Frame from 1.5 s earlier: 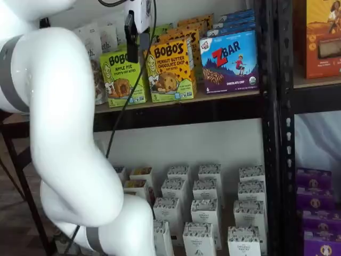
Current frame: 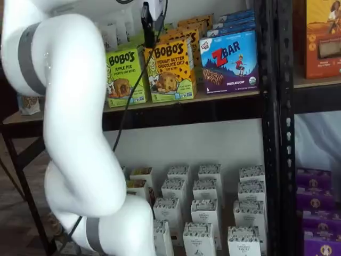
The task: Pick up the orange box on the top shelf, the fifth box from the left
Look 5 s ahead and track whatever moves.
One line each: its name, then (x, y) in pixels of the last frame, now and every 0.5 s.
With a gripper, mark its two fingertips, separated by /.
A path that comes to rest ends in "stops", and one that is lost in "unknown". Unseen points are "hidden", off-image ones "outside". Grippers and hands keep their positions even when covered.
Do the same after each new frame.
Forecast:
gripper: (151, 45)/(160, 30) (159, 44)/(166, 29) (168, 52)/(174, 36) (172, 57)/(178, 43) (174, 58)/(180, 46) (175, 60)/(181, 48) (176, 62)/(181, 52) (177, 61)/(180, 55) (176, 62)/(180, 56) stops

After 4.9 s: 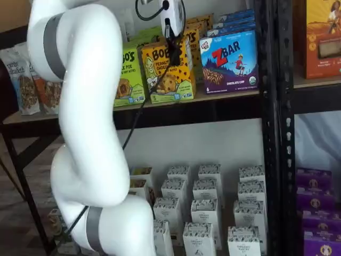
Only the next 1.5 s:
orange Bobo's peanut butter chocolate chip box: (169, 71) (166, 68) (158, 66) (147, 69)
gripper: (177, 61)/(179, 57) (176, 59)/(178, 57) (168, 55)/(170, 52) (155, 58)/(157, 55)

